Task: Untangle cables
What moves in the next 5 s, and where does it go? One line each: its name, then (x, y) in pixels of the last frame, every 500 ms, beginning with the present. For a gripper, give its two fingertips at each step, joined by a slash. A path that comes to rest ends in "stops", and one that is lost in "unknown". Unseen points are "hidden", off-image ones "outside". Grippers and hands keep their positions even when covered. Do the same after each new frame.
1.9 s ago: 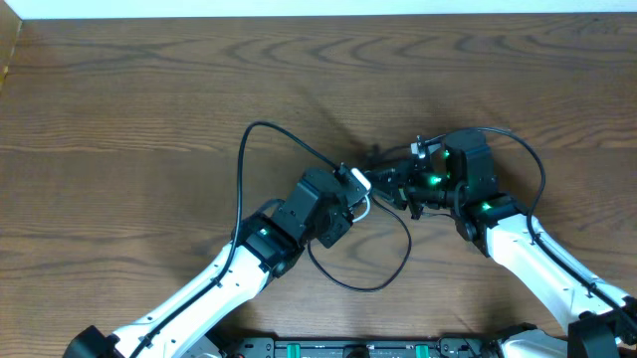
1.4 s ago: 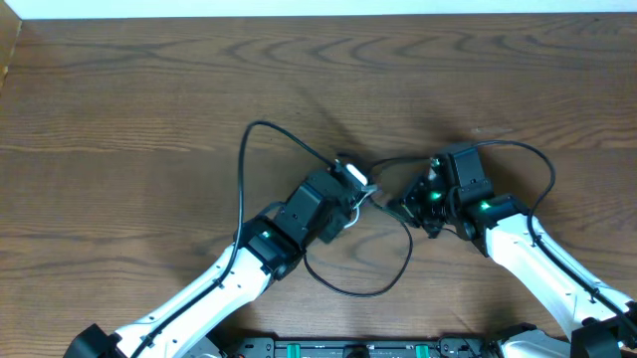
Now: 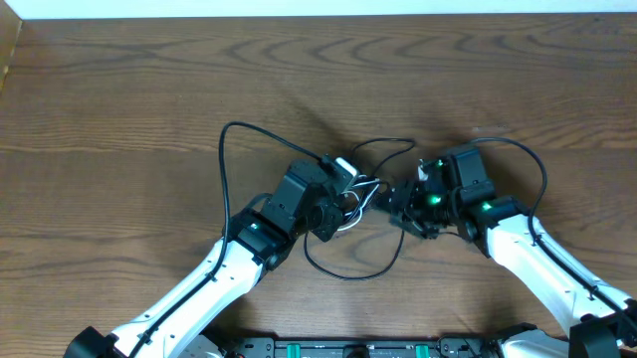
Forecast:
black cable: (359, 205) (359, 205) (359, 204) (359, 205) (359, 210) (345, 191) (344, 192) stops
white cable: (353, 202) (354, 199) (353, 197) (352, 196) (354, 199) (336, 178) (345, 203) (354, 220) stops
robot's left gripper: (341, 196)/(343, 197) (338, 190)/(339, 192) (339, 183)/(340, 185) (351, 189)/(352, 191) (361, 191)/(364, 196) (343, 153)/(345, 155) (338, 152)/(359, 166) (323, 166)/(357, 171) (299, 177)/(343, 180) (210, 178)/(251, 155) (195, 199)/(234, 171)
robot's right gripper: (372, 200)/(387, 214) (368, 173)/(375, 190) (358, 178)/(366, 195) (365, 182)/(369, 189) (374, 204)/(374, 204) (402, 226)/(402, 226) (410, 226)/(414, 228) (401, 229)/(409, 233) (365, 226)/(380, 230) (331, 226)/(360, 217) (324, 236)/(360, 219)

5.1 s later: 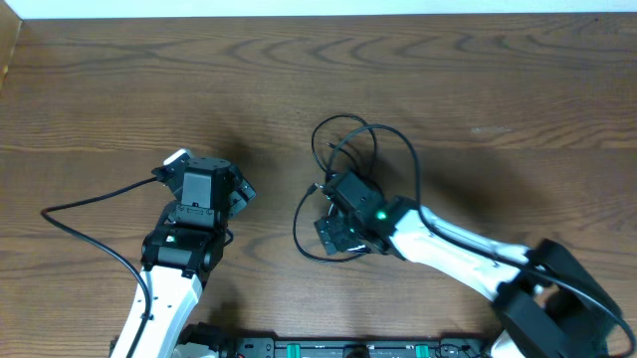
black cable: (346, 196) (339, 197) (342, 186) (352, 179) (360, 179) (359, 182) (361, 186) (363, 191) (366, 197) stops
white cable: (353, 224) (337, 221) (340, 180) (354, 154) (368, 152) (370, 155) (373, 166) (375, 177) (373, 183) stops
robot's left gripper: (195, 201)/(234, 173) (195, 202)/(234, 174) (225, 211)/(260, 184) (267, 191)/(302, 171) (331, 188)/(371, 196) (355, 179)/(400, 189) (363, 166)/(367, 167) (354, 187)/(358, 188) (349, 196)/(353, 197) (348, 188)/(351, 189) (350, 185)/(352, 188)
robot's right gripper: (321, 234)/(356, 218) (318, 237)/(318, 237) (316, 162)/(316, 162) (333, 143)/(333, 143) (362, 125)/(362, 125) (357, 133)/(357, 133) (361, 137)/(361, 137) (396, 152)/(396, 152) (409, 167)/(421, 174) (406, 158)/(432, 171) (370, 166)/(393, 178)

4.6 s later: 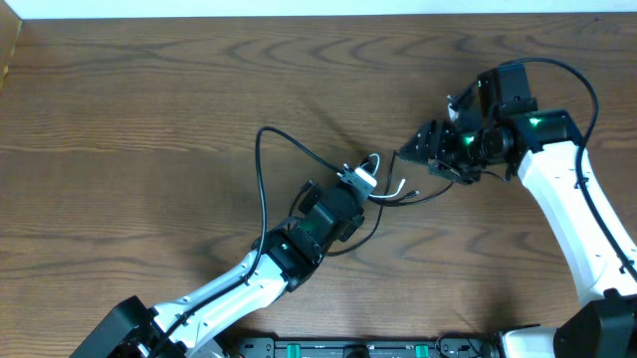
black cable: (366, 198) (367, 199) (367, 200) (367, 197) (371, 205) (380, 207) (383, 208) stops
white cable: (375, 182) (378, 183) (380, 185) (377, 180) (379, 192) (391, 195) (393, 197) (396, 199) (398, 196) (399, 192) (400, 190)
robot's left gripper: (349, 186)/(352, 188) (350, 185)/(352, 188) (350, 183)/(352, 186) (357, 179)/(360, 182) (364, 174)/(372, 183) (366, 181)/(367, 183) (371, 201)/(372, 202) (345, 169)/(347, 170) (378, 206)/(396, 222) (369, 233)/(402, 244) (370, 205)/(404, 212)
robot's right gripper: (402, 152)/(427, 166) (369, 172)/(389, 182) (379, 189)/(396, 197) (378, 173)/(397, 185) (391, 183)/(391, 183) (407, 180)/(407, 180) (408, 185)/(408, 185) (407, 191)/(407, 191) (403, 174)/(403, 174) (404, 174)/(404, 174) (405, 178)/(405, 178)

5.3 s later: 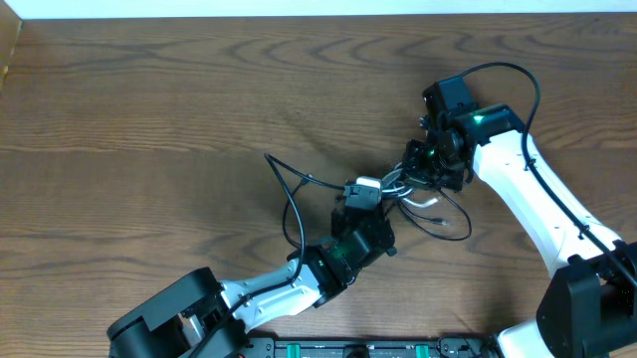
black cable: (384, 208) (384, 206) (383, 204) (371, 195) (347, 178) (335, 167) (321, 164) (309, 154) (301, 150) (296, 150) (291, 149)
white cable: (400, 189) (400, 190) (386, 193) (361, 186) (326, 163) (321, 152) (321, 150) (317, 136) (309, 130) (299, 129) (290, 127)
robot's left gripper: (371, 199)/(383, 202) (377, 198)/(379, 199) (348, 189)/(350, 189) (330, 197)/(332, 196) (278, 169)/(279, 168) (293, 137)/(294, 136) (294, 135)/(293, 133) (291, 116)/(290, 115) (289, 104)/(288, 102) (277, 102)/(275, 101) (269, 100)/(268, 99)
robot's right gripper: (408, 182)/(408, 182) (424, 192)/(424, 192) (469, 189)/(469, 189) (492, 200)/(492, 200) (516, 192)/(520, 195) (468, 178)/(505, 195) (404, 178)/(431, 182) (334, 175)/(360, 150) (313, 150)/(334, 139) (371, 176)/(371, 176) (404, 175)/(418, 176)

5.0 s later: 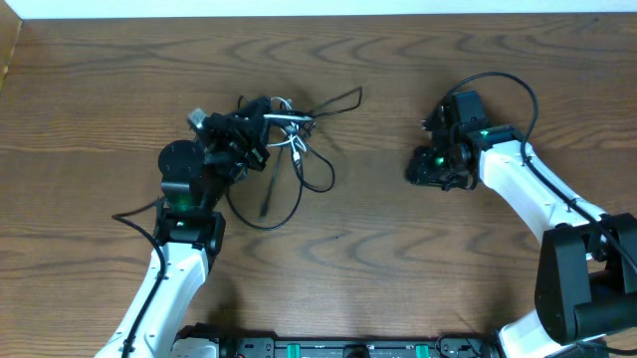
black cable: (291, 149) (312, 157) (334, 165) (330, 161) (319, 155) (309, 148) (309, 147) (309, 147) (307, 148) (305, 147) (303, 144)
white cable: (290, 127) (318, 134) (347, 141) (342, 139) (330, 135) (317, 131) (318, 129) (317, 127) (314, 128) stops
robot's left gripper: (269, 100)/(268, 99) (310, 129)/(310, 129) (363, 164)/(364, 165) (323, 118)/(324, 117) (307, 109)/(307, 108) (302, 108)/(302, 107) (305, 110)/(304, 108) (308, 111)/(308, 110) (316, 116)/(317, 115) (300, 108)/(299, 107) (302, 109)/(302, 108)
robot's right gripper: (404, 175)/(418, 176) (378, 175)/(393, 174) (384, 151)/(396, 150) (388, 173)/(405, 173) (337, 212)/(348, 198) (325, 187)/(341, 179) (325, 154)/(352, 144) (332, 154)/(359, 146) (366, 149)/(390, 144) (334, 187)/(345, 175) (319, 161)/(343, 148)

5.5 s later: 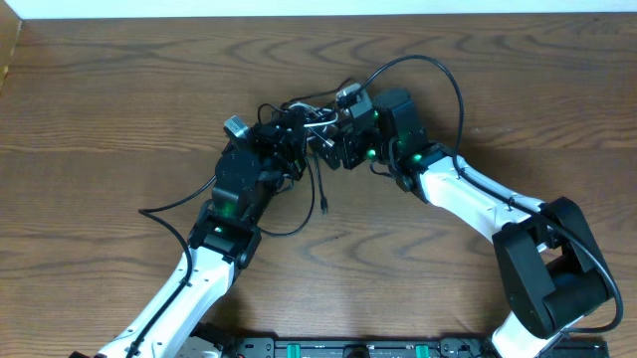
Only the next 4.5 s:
black cable: (302, 141) (302, 141) (304, 145) (309, 155) (309, 155) (310, 155) (314, 156) (318, 155) (313, 150) (309, 146)
white cable: (313, 120) (313, 118) (310, 123) (303, 137) (303, 137) (306, 138) (314, 139) (321, 134) (318, 128) (315, 122)
robot's left gripper: (305, 110)/(304, 109) (308, 112)/(308, 110) (309, 112)/(309, 111) (292, 119)/(292, 117) (291, 118)/(290, 117) (291, 118)/(290, 117) (303, 119)/(302, 117) (307, 113)/(306, 112) stops
robot's right gripper: (312, 140)/(337, 126) (316, 133)/(339, 120) (343, 136)/(343, 136) (400, 180)/(400, 180) (400, 180)/(401, 180) (390, 184)/(390, 184) (378, 181)/(389, 183) (339, 185)/(354, 181) (324, 160)/(351, 149) (318, 141)/(354, 122)

